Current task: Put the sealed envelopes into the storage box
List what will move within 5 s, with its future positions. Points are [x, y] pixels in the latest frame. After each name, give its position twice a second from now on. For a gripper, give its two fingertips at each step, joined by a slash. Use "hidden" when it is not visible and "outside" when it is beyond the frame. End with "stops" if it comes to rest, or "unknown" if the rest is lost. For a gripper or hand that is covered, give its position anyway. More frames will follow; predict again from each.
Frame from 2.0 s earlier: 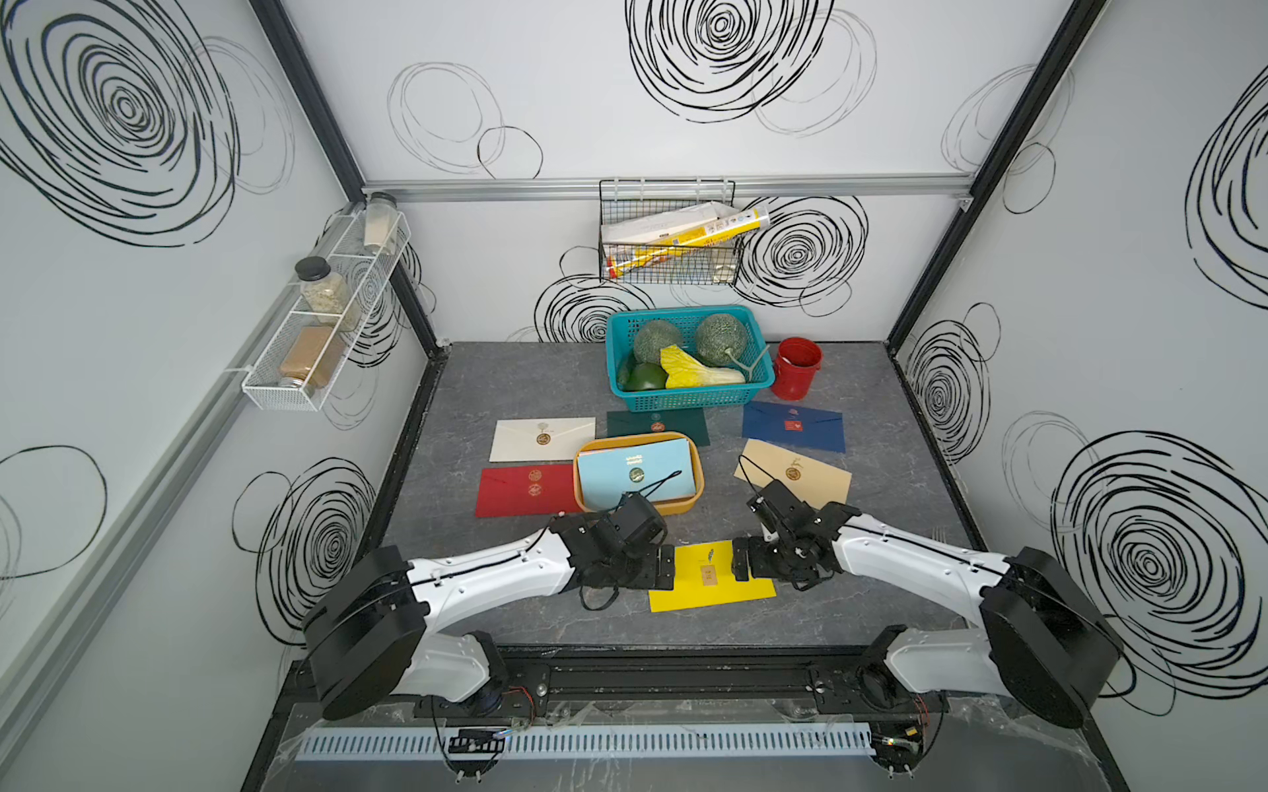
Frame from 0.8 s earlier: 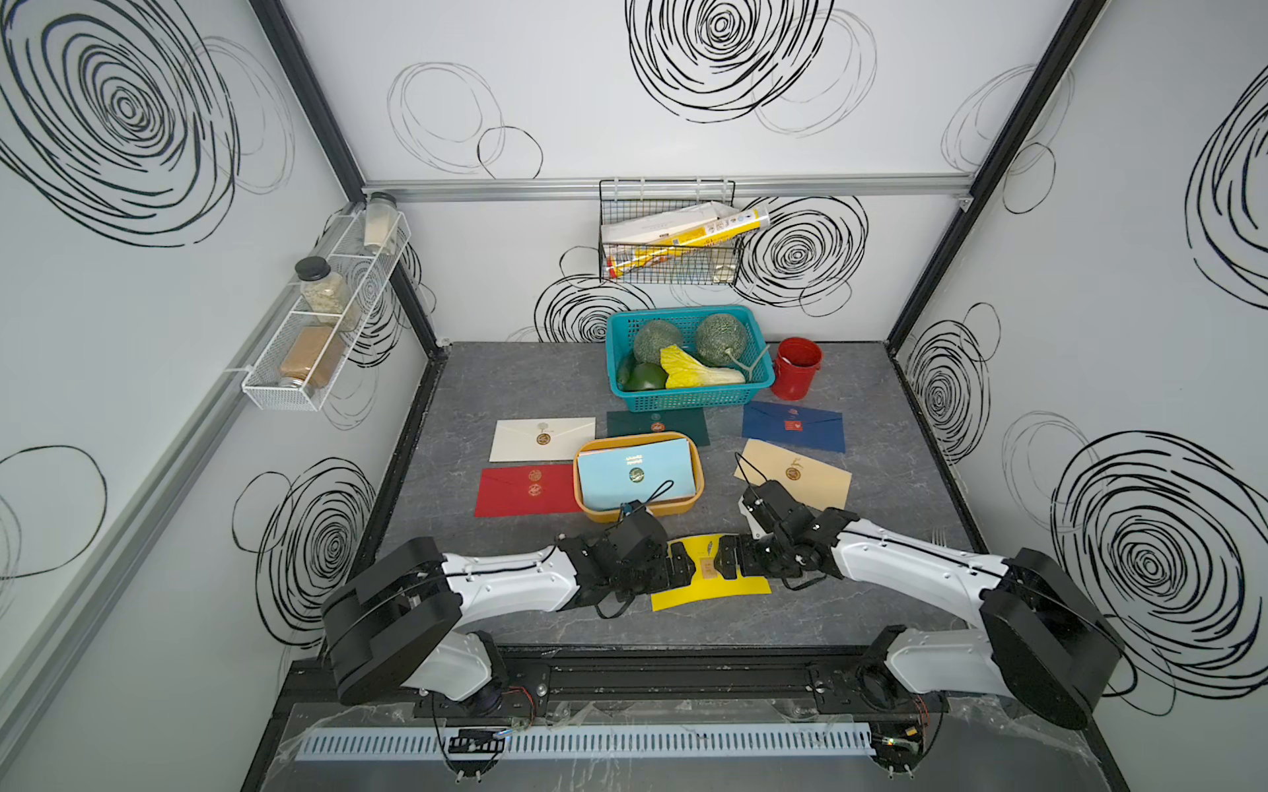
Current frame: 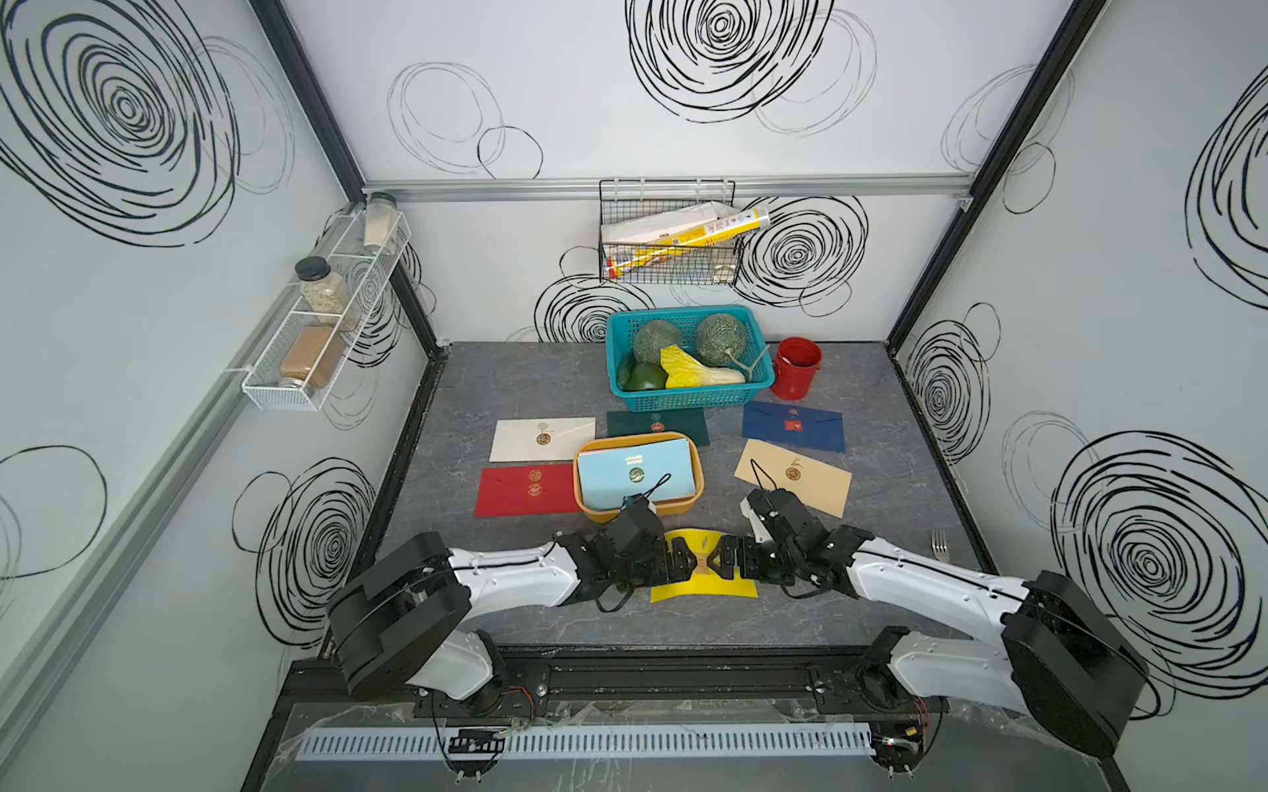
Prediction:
yellow envelope: [703, 562] [701, 560] [701, 561] [701, 562] [701, 562] [701, 563] [701, 564] [703, 568] [705, 570] [695, 555] [666, 517]
left gripper: [691, 576]/[684, 541] [699, 576]/[693, 539] [698, 578]/[693, 540] [696, 580]/[692, 542] [695, 580]/[691, 543] [695, 580]/[691, 543] [695, 580]/[691, 543] [695, 580]/[691, 543] [695, 580]/[691, 543] [644, 554]/[641, 517] [563, 489]/[555, 457]
right gripper: [713, 574]/[721, 537] [709, 574]/[719, 539] [714, 558]/[714, 530] [718, 542]/[708, 521] [720, 543]/[702, 526] [716, 545]/[696, 534] [709, 548]/[691, 541] [701, 544]/[691, 539] [695, 541]/[691, 537] [688, 527]/[684, 523] [672, 499]/[668, 495]

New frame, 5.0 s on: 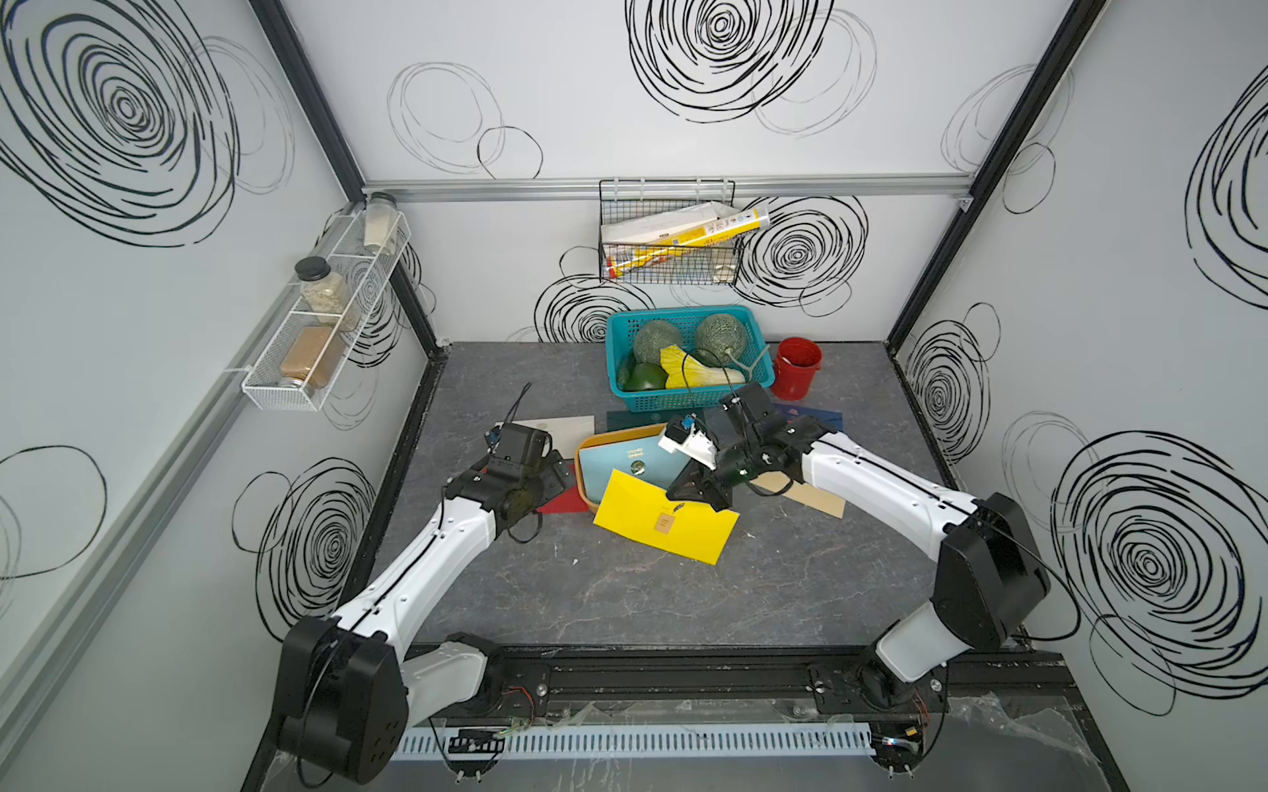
yellow envelope: [666, 517] [692, 472] [701, 452] [695, 468] [677, 495] [672, 480] [672, 501] stops
orange-yellow storage box: [638, 469] [640, 471] [654, 479] [669, 497] stops
light blue envelope: [636, 469] [638, 469] [652, 476] [665, 496] [668, 503] [668, 503] hidden hidden hidden hidden hidden
left gripper: [563, 489]/[555, 457] [589, 491]/[583, 461] [609, 496]/[604, 465] [619, 513]/[618, 478] [593, 489]/[593, 456] [570, 489]/[565, 455] [565, 485]/[555, 452] [574, 485]/[569, 450] [596, 488]/[593, 454] [618, 495]/[617, 462] [586, 476]/[581, 444]
right gripper: [672, 499]/[668, 495] [693, 458]/[689, 454] [701, 437]/[697, 433] [693, 453]/[689, 449] [675, 472]/[671, 468] [668, 462]/[664, 458] [670, 489]/[666, 485] [715, 449]/[700, 428] [762, 474]/[760, 441] [769, 478]/[774, 444] [769, 474]/[775, 442]

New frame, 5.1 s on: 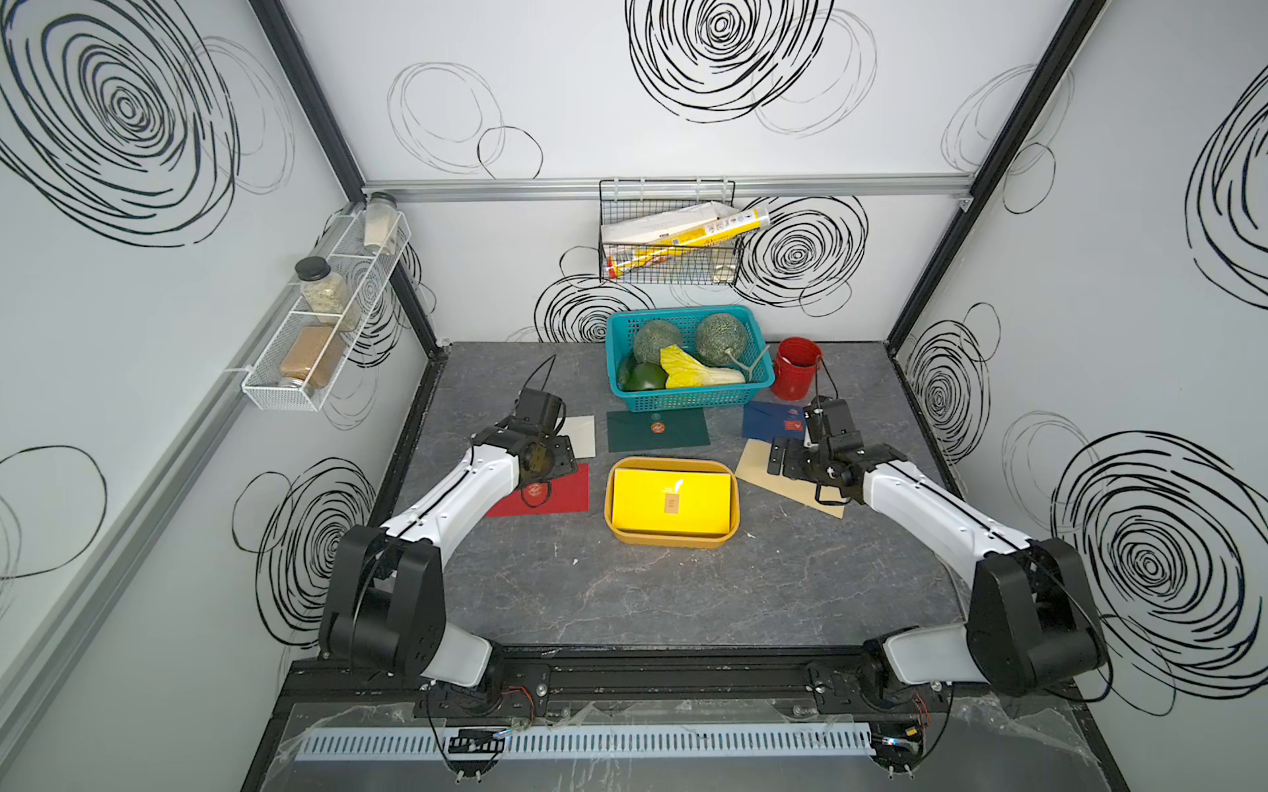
yellow envelope: [672, 503] [672, 503] [672, 503] [665, 498] [657, 492] [654, 489] [649, 486] [642, 483] [642, 483] [642, 483] [627, 485]
tan envelope: [792, 477] [792, 477] [794, 479] [788, 486] [778, 498] [768, 517] [758, 534] [747, 549] [746, 550] [740, 550] [728, 560]
orange-yellow storage box: [672, 503] [672, 503] [672, 503] [665, 498] [657, 492] [654, 490] [648, 488] [640, 485] [640, 485] [640, 485] [625, 488]
left gripper: [575, 469]/[567, 438] [610, 472]/[605, 439] [621, 492]/[620, 459] [618, 496]/[617, 465] [621, 488]/[618, 458] [637, 476]/[634, 443] [651, 494]/[648, 459] [662, 542]/[660, 506] [660, 533]/[656, 497] [644, 533]/[640, 497] [660, 534]/[652, 499]
right gripper: [769, 473]/[775, 442] [764, 481]/[769, 447] [764, 488]/[768, 456] [760, 500]/[762, 468] [753, 517]/[752, 483] [748, 539]/[744, 504] [738, 562]/[732, 526] [722, 584]/[717, 546] [712, 557]/[711, 520] [715, 562]/[711, 526] [709, 580]/[702, 543]

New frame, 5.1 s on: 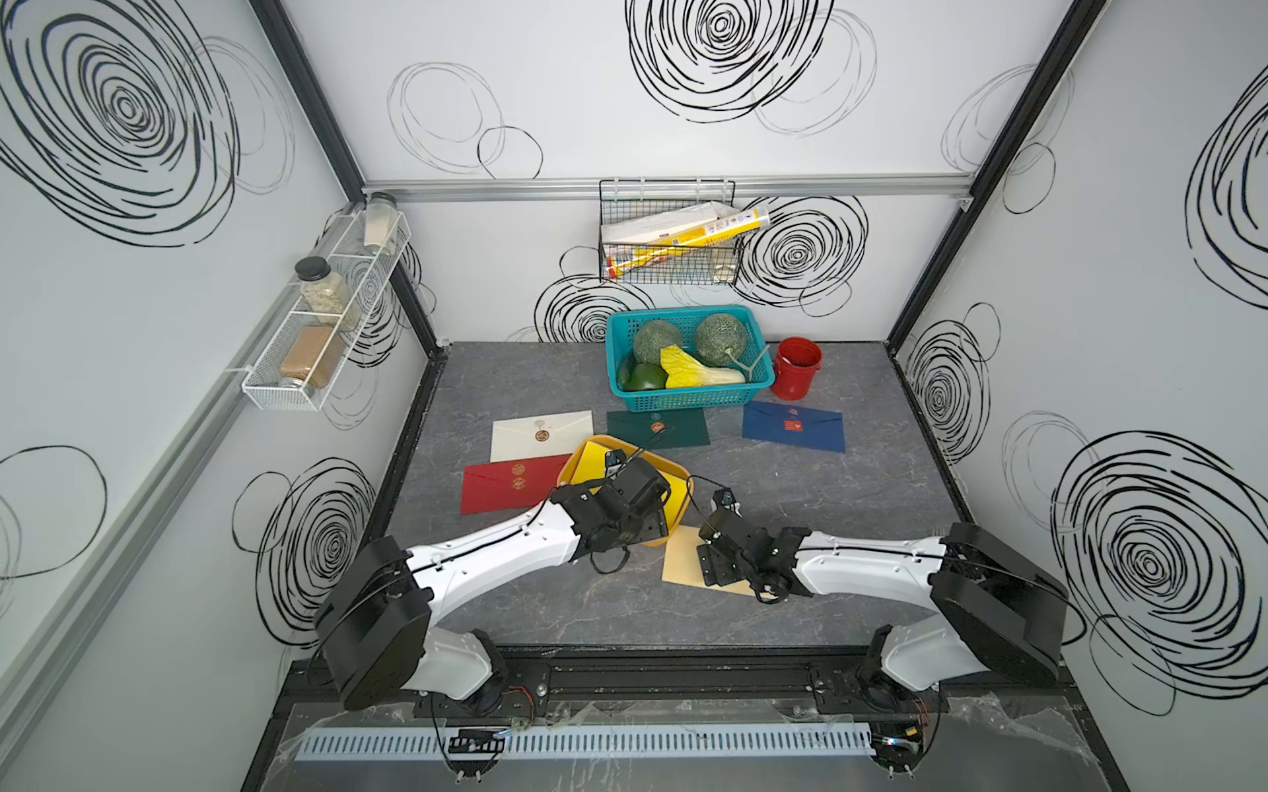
left gripper: [664, 535]/[656, 499] [679, 545]/[671, 511] [700, 524]/[692, 494] [687, 541]/[683, 508] [683, 563]/[682, 527] [694, 570]/[693, 534] stops
right gripper: [707, 584]/[699, 546] [707, 584]/[699, 546] [707, 584]/[698, 546] [728, 580]/[724, 542] [750, 569]/[753, 532] [738, 565]/[745, 528] [728, 560]/[736, 524] [722, 557]/[728, 521] [715, 554]/[721, 519] [721, 547]/[722, 513] [734, 529]/[718, 504]

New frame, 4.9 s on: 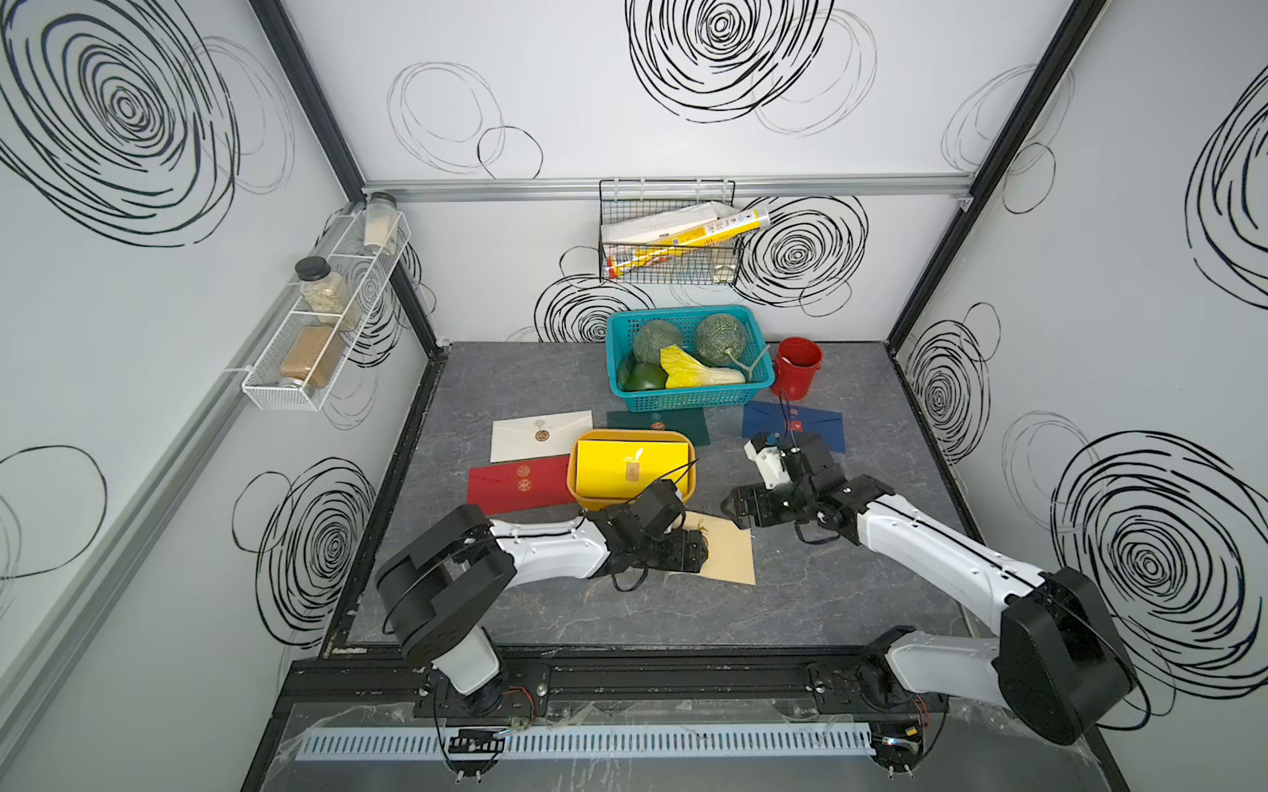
tan envelope: [705, 548] [705, 548] [705, 548] [705, 548] [707, 552] [707, 561] [692, 563] [674, 537] [683, 461] [691, 457] [689, 471]
left gripper: [701, 570]/[699, 533] [701, 570]/[699, 533] [701, 570]/[699, 533] [701, 570]/[699, 533] [701, 570]/[699, 532] [700, 567]/[699, 530] [660, 545]/[657, 508] [586, 470]/[572, 438] [580, 482]/[573, 450] [586, 485]/[583, 453] [580, 474]/[573, 443]
right gripper: [737, 527]/[723, 499] [727, 537]/[705, 519] [717, 530]/[694, 519] [709, 530]/[688, 522] [703, 531]/[690, 525] [699, 532]/[691, 528] [690, 535]/[686, 531] [671, 516]/[666, 512] [679, 443]/[675, 439] [685, 440]/[682, 436] [684, 451]/[680, 447]

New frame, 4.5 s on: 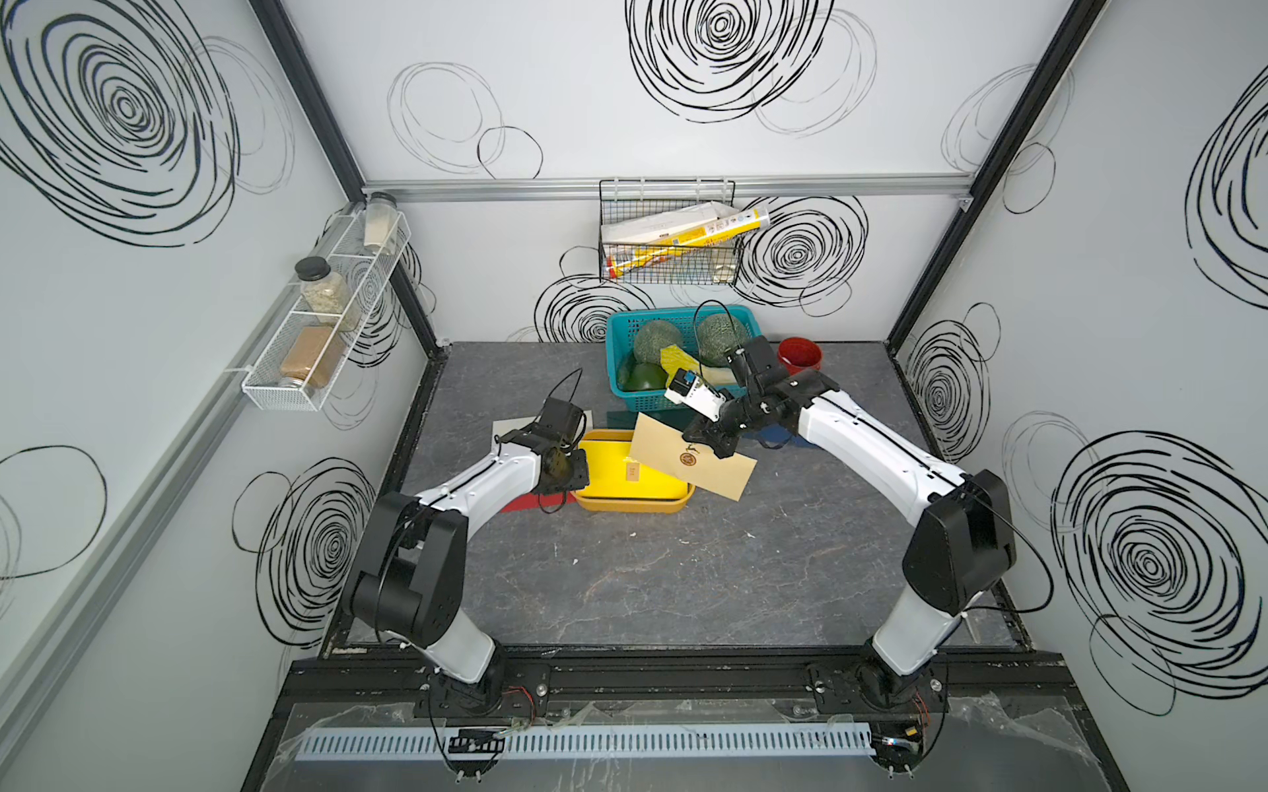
yellow envelope: [632, 467] [650, 482] [668, 497] [676, 505] stops
tan envelope: [691, 457] [689, 471] [686, 485] [684, 492] [682, 493] [684, 500] stops
orange-yellow storage box: [632, 471] [650, 484] [668, 496] [676, 502] stops
left gripper: [586, 485]/[583, 453] [580, 474]/[573, 443] [573, 464]/[564, 432] [571, 460]/[561, 428] [571, 461]/[561, 429] [583, 465]/[574, 432] [596, 463]/[589, 429] [601, 461]/[596, 427] stops
right gripper: [685, 440]/[682, 436] [684, 451]/[680, 447] [682, 463]/[678, 459] [680, 468]/[676, 464] [676, 469]/[672, 465] [688, 472]/[678, 464] [697, 479]/[684, 469] stops

